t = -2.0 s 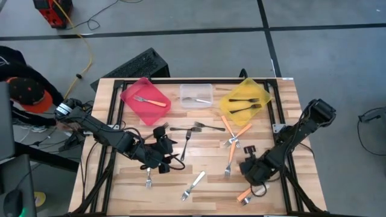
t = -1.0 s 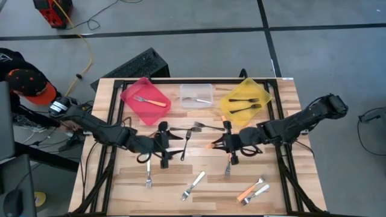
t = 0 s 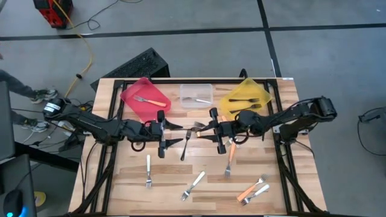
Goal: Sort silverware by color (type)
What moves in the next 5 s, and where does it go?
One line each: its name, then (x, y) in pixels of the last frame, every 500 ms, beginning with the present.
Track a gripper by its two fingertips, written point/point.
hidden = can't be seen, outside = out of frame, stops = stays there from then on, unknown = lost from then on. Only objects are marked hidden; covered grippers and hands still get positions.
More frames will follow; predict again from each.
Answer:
orange-handled fork: (201, 135) (201, 129) (200, 125) (194, 124) (187, 124) (181, 124) (180, 123) (180, 125) (177, 122) (168, 112) (159, 102)
robot's left gripper: (183, 128)/(183, 138) (184, 120)/(185, 130) (185, 116)/(186, 125) (186, 118)/(185, 128) (186, 122)/(185, 132) (186, 121)/(185, 126) (185, 122)/(185, 124) (183, 122)/(183, 129) (163, 105)/(166, 115) (147, 91)/(153, 100) (139, 86)/(146, 95)
robot's right gripper: (197, 137)/(196, 133) (197, 130)/(196, 126) (197, 126)/(196, 122) (189, 129)/(188, 125) (183, 130)/(182, 126) (178, 128)/(177, 124) (178, 126)/(177, 122) (178, 126)/(177, 122) (177, 123)/(176, 120) (169, 113)/(169, 110) (156, 102)/(157, 98)

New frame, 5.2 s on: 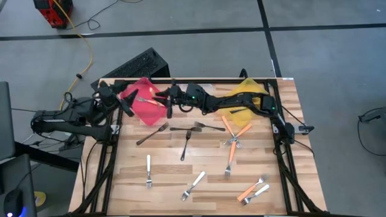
orange-handled fork: (155, 98) (152, 94) (153, 93) (155, 94) (152, 97) (146, 100) (144, 101) stops
robot's left gripper: (131, 82)/(139, 89) (127, 81)/(135, 88) (128, 82)/(136, 89) (128, 82)/(136, 89) (128, 83)/(136, 89) (128, 83)/(136, 89) (132, 86)/(139, 93) (134, 88)/(140, 95) (137, 91)/(142, 100) (149, 103)/(151, 113) (159, 116)/(159, 127)
robot's right gripper: (153, 98)/(153, 94) (147, 92)/(149, 89) (148, 93)/(150, 91) (150, 94)/(152, 91) (151, 95)/(153, 91) (150, 98)/(152, 93) (162, 87)/(162, 79) (221, 93)/(219, 84) (263, 104)/(262, 95) (267, 110)/(266, 102) (260, 117)/(259, 110)

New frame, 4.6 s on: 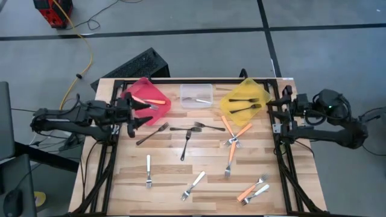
robot's left gripper: (152, 106)/(153, 116) (160, 120)/(159, 131) (158, 126)/(157, 138) (159, 129)/(161, 139) (170, 132)/(173, 142) (179, 131)/(184, 139) (182, 131)/(188, 139) (182, 135)/(188, 142) (183, 138)/(187, 143) (185, 141)/(186, 141) (188, 143)/(188, 143)
robot's right gripper: (266, 111)/(265, 104) (259, 117)/(258, 110) (258, 123)/(257, 115) (253, 128)/(251, 120) stops

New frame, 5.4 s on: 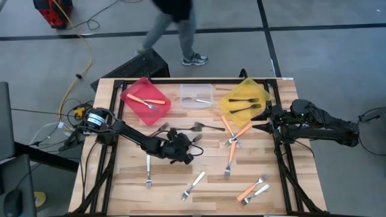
black fork: (191, 144) (195, 141) (191, 138) (187, 136) (183, 133) (183, 132) stops
robot's left gripper: (192, 143)/(192, 143) (195, 141)/(195, 141) (182, 133)/(182, 133) (182, 136)/(182, 136) (182, 134)/(182, 134) (182, 134)/(182, 134) (182, 133)/(182, 133) stops
robot's right gripper: (252, 127)/(251, 120) (252, 126)/(251, 119) (244, 124)/(243, 117) (230, 120)/(230, 111) (208, 125)/(208, 113) (188, 133)/(185, 121) (185, 139)/(181, 127) (183, 137)/(179, 125) (181, 134)/(179, 124) (180, 129)/(180, 127) (180, 129)/(180, 127)

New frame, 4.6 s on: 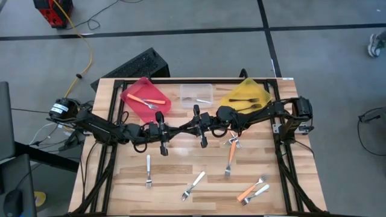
black fork: (183, 130) (183, 129) (183, 127) (186, 126) (195, 120) (211, 111) (225, 108) (239, 105) (242, 105) (242, 108) (242, 108)
robot's left gripper: (182, 131)/(182, 131) (182, 130)/(182, 131) (182, 131)/(183, 138) (179, 129)/(180, 138) (166, 124)/(167, 132) (161, 121)/(162, 129) (158, 120)/(159, 128) (153, 117)/(154, 125) stops
robot's right gripper: (180, 129)/(180, 127) (180, 129)/(180, 127) (180, 128)/(180, 127) (181, 128)/(181, 128) (193, 119)/(193, 118) (211, 108)/(211, 108) (229, 99)/(229, 98) (242, 97)/(242, 97) (245, 96)/(245, 95) (241, 101)/(241, 101) (240, 105)/(240, 105)

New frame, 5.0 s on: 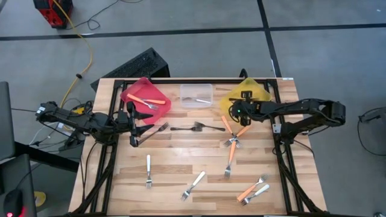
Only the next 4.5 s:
robot's left gripper: (153, 116)/(154, 124) (153, 116)/(154, 124) (152, 113)/(153, 120) (140, 105)/(140, 112) (139, 107)/(140, 115) (143, 112)/(143, 119) (144, 114)/(145, 121) (140, 110)/(141, 116) (147, 117)/(148, 123) (147, 116)/(149, 121)
robot's right gripper: (240, 105)/(240, 105) (240, 107)/(240, 105) (238, 107)/(239, 102) (232, 111)/(233, 105) (256, 117)/(255, 110) (248, 121)/(247, 115) (246, 123)/(244, 117) stops

